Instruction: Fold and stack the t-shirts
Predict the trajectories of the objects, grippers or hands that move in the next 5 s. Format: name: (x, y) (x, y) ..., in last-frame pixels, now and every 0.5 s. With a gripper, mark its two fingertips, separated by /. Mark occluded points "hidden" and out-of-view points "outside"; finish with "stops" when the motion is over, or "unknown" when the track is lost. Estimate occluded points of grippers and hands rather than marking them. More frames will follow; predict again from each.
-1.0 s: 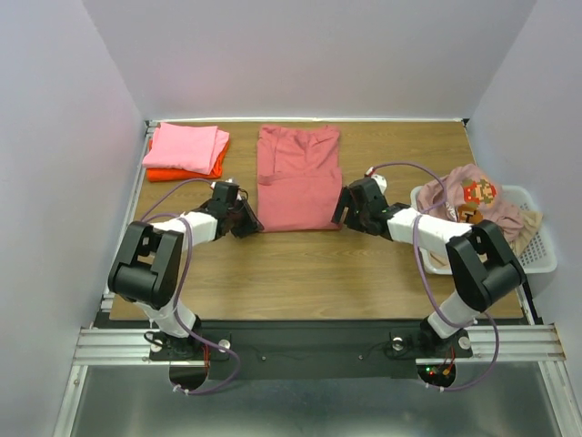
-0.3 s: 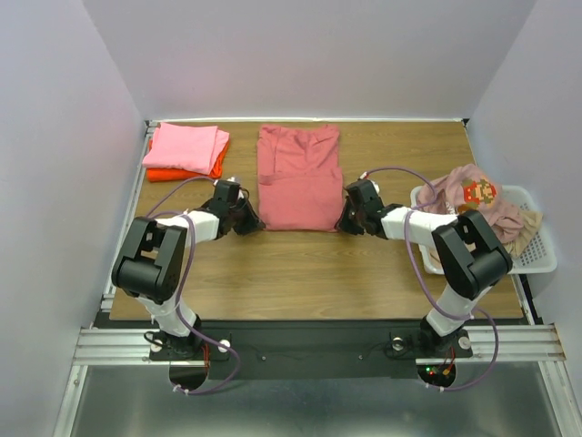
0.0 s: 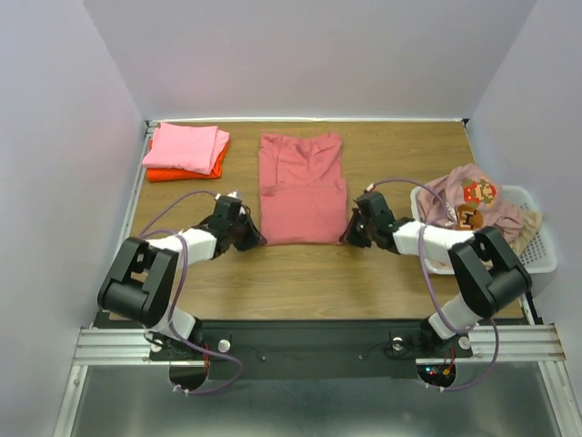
dusty red t-shirt: (302, 190) (303, 193) (304, 194) (304, 186) (304, 180) (303, 178) (303, 178) (303, 178) (307, 178) (297, 173) (262, 164)
robot's left gripper: (265, 241)/(265, 241) (274, 260)/(274, 260) (270, 210)/(270, 210) (257, 173)/(257, 173) (261, 157)/(261, 157) (253, 159)/(274, 146) (249, 177)/(273, 166) (257, 184)/(281, 177) (271, 178)/(287, 175) (279, 173)/(283, 173) (238, 155)/(242, 156)
robot's right gripper: (342, 239)/(342, 239) (351, 257)/(351, 257) (348, 205)/(348, 205) (347, 162)/(347, 162) (345, 150)/(345, 150) (334, 146)/(354, 155) (340, 166)/(361, 174) (350, 187)/(373, 191) (364, 208)/(389, 211) (364, 227)/(389, 232) (365, 226)/(390, 231)

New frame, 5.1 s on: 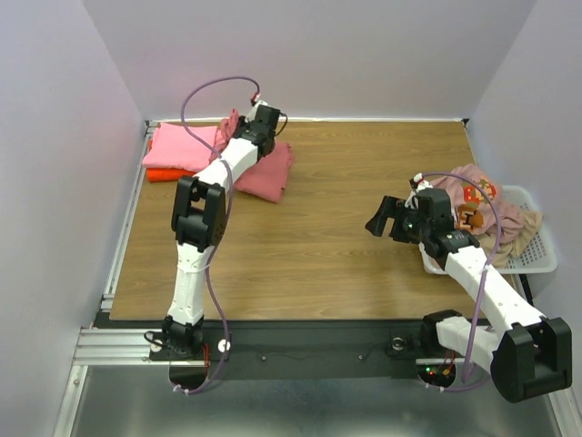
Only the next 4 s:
dusty red t-shirt: (256, 162) (222, 142) (202, 128) (195, 119) (191, 126) (184, 147) (175, 148) stops
robot's left gripper: (229, 145)/(233, 146) (205, 118)/(209, 120) (193, 102)/(197, 104) (189, 93)/(193, 95) (178, 101)/(182, 103) (157, 112)/(182, 121) (154, 103)/(185, 104) (224, 150)/(256, 144) (235, 234)/(265, 223)

